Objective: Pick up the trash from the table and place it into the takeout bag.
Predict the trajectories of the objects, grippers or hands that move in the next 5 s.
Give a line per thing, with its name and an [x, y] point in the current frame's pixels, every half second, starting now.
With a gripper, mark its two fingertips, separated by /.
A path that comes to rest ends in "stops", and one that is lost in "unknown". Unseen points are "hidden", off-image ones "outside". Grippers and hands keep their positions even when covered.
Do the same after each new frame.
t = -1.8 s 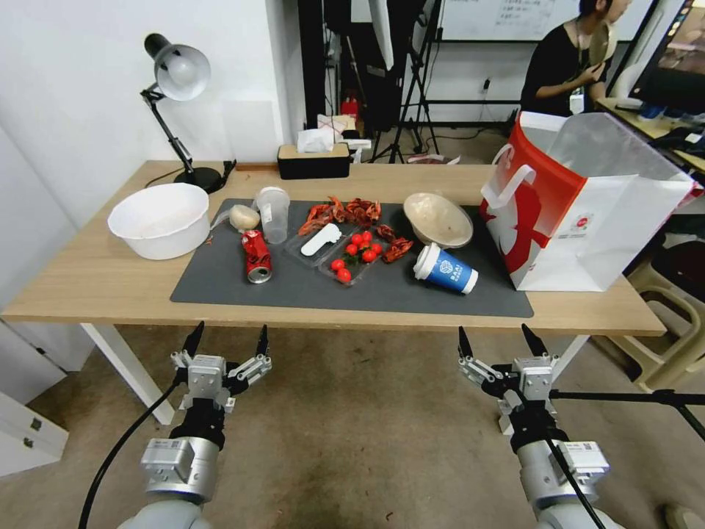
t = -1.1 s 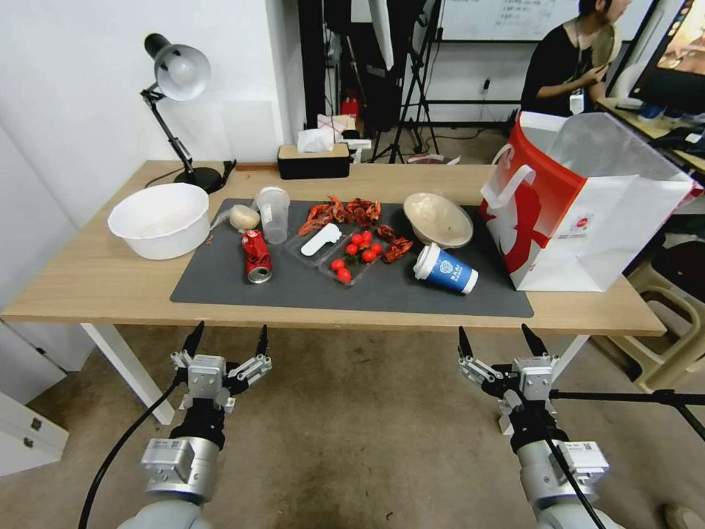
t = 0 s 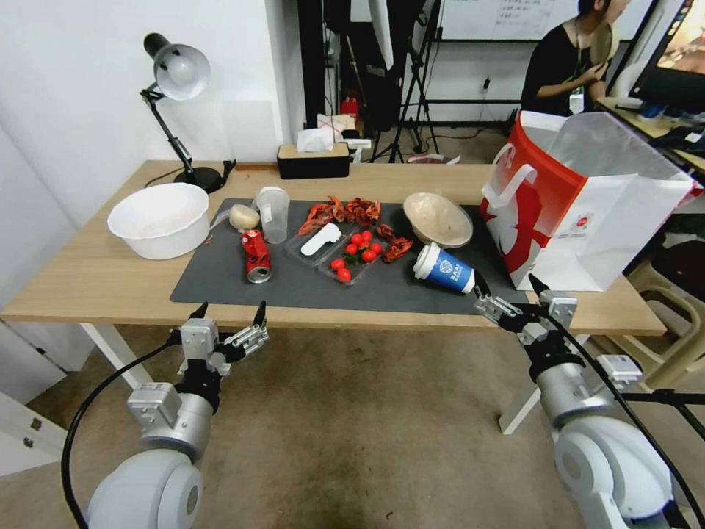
blue paper cup with white lid: [446, 269] [446, 268] [446, 267] [445, 267] [435, 264] [435, 266] [469, 186] [603, 97] [633, 108] hidden hidden
robot's right gripper: [542, 279]/[486, 272] [503, 257]/[460, 266] [472, 254]/[440, 268] [463, 259]/[431, 275] [450, 268]/[430, 278] [441, 275]/[437, 276] [456, 215]/[455, 215] [622, 92]/[620, 92] [640, 129]/[626, 125] [661, 132]/[616, 120] [638, 94]/[586, 81]

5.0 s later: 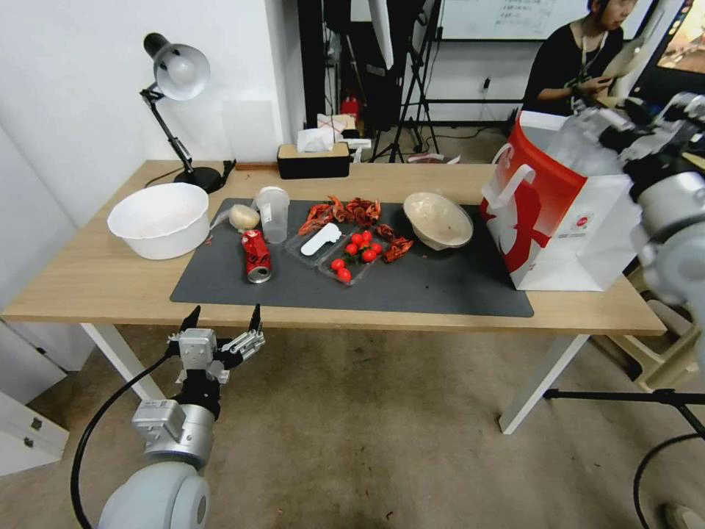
beige paper bowl: [437, 220] [437, 220] [437, 220] [437, 220] [437, 220] [437, 220] [437, 220] [435, 220] [436, 222] [437, 189] [478, 115]
robot's right gripper: [638, 94]/[586, 81] [521, 208]/[465, 223] [525, 292]/[466, 297] [516, 309]/[460, 313] [521, 292]/[469, 285] [500, 267]/[468, 242] [486, 249]/[461, 222] [465, 248]/[451, 232] [459, 242]/[458, 241] [468, 208]/[468, 208] [518, 121]/[518, 121]

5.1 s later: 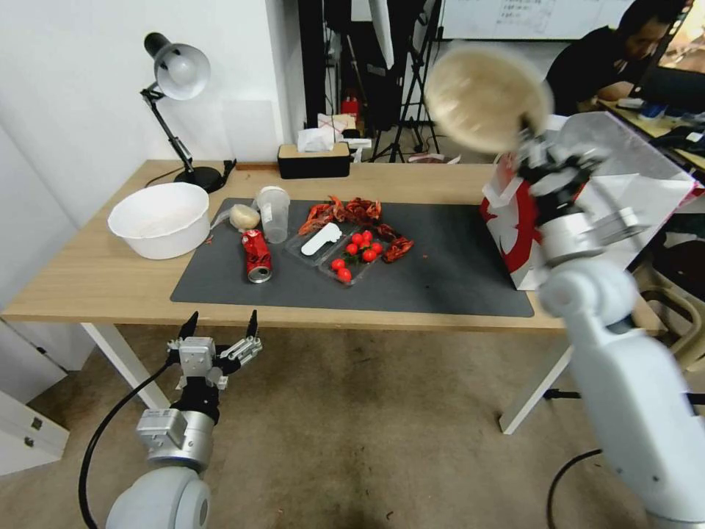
beige paper bowl: [488, 98] [590, 108] hidden hidden hidden hidden hidden hidden hidden hidden hidden
robot's left gripper: [200, 313]/[256, 312] [202, 313]/[258, 312] [199, 313]/[256, 312] [200, 312]/[257, 311] [202, 313]/[257, 312] [201, 314]/[257, 314] [198, 314]/[254, 313] [200, 312]/[255, 311] [245, 285]/[289, 278] [243, 270]/[285, 264] [243, 269]/[281, 264]
robot's right gripper: [554, 98]/[554, 98] [692, 100]/[691, 100] [693, 120]/[652, 117] [621, 103]/[566, 97] [540, 204]/[481, 213] [532, 294]/[474, 298] [527, 325]/[472, 325] [528, 323]/[473, 322] [525, 319]/[470, 317] stops

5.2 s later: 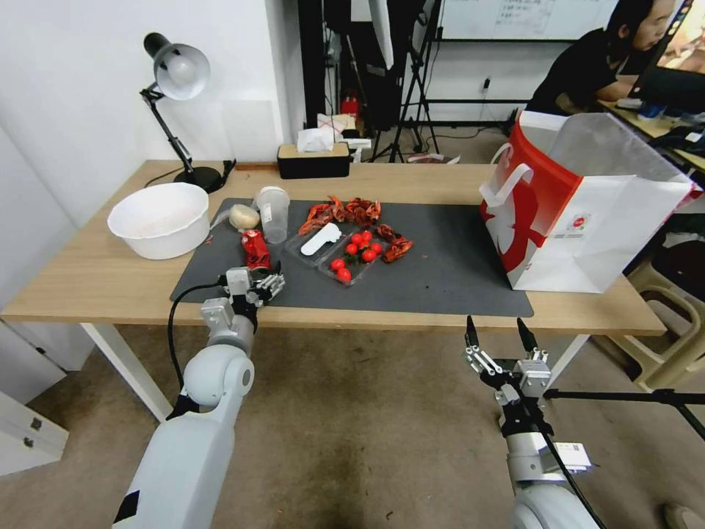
crushed red soda can: [257, 256] [253, 256] [277, 224] [346, 168] [452, 123] [537, 108] [584, 111] [595, 140] [596, 171] hidden hidden
robot's left gripper: [243, 268]/[279, 263] [248, 268]/[270, 265] [248, 264]/[269, 262] [327, 184]/[348, 191] [445, 139]/[468, 151] [530, 121]/[556, 135] [563, 120]/[589, 134] [574, 129]/[600, 145] [559, 133]/[607, 165] [421, 124]/[465, 142] [343, 150]/[385, 164]

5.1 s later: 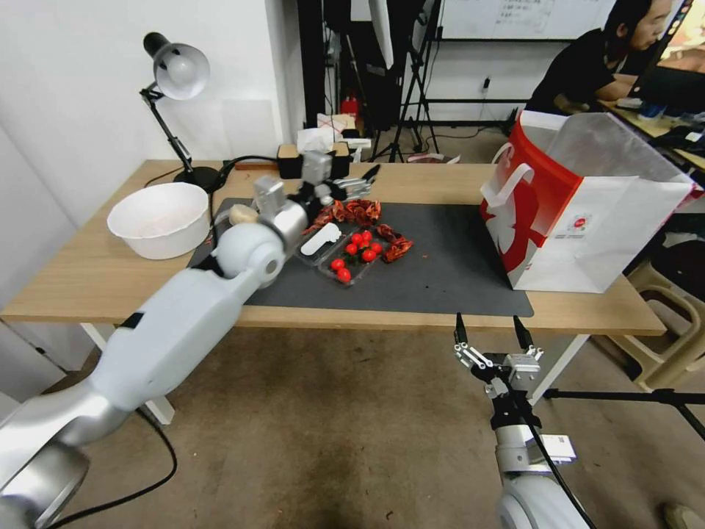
robot's left gripper: [331, 156]/[373, 170] [276, 187]/[319, 199] [239, 231]/[284, 240] [201, 281]/[251, 287] [186, 306]/[238, 311] [188, 302]/[239, 308] [209, 269]/[257, 275] [222, 248]/[265, 251] [219, 228]/[257, 221] [234, 226]/[267, 211] [226, 221]/[259, 205]

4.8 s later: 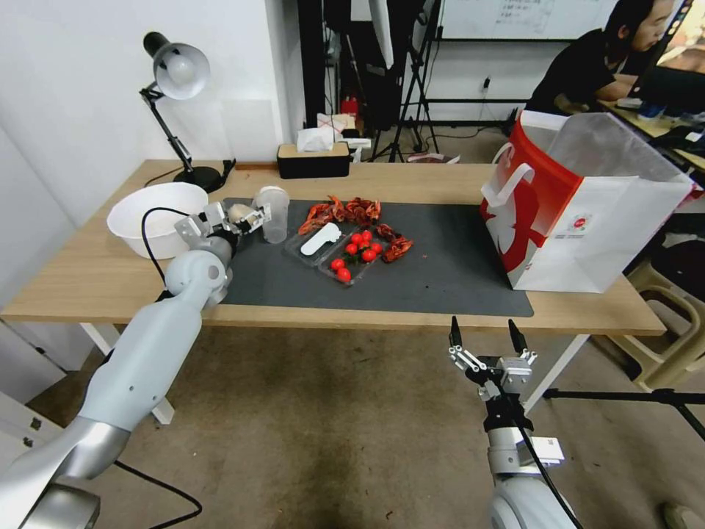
bun in clear plastic wrap: [243, 217] [241, 216] [242, 216] [246, 207] [278, 164] [381, 132] [483, 99] [575, 100] [600, 130] [596, 145] hidden
robot's left gripper: [229, 222]/[262, 207] [230, 219]/[255, 207] [237, 218]/[244, 215] [241, 207]/[242, 207] [270, 155]/[271, 154] [362, 108]/[363, 108] [484, 85]/[485, 85] [572, 102]/[573, 102] [595, 128]/[597, 128] [587, 142]/[597, 144] [566, 135]/[611, 145]

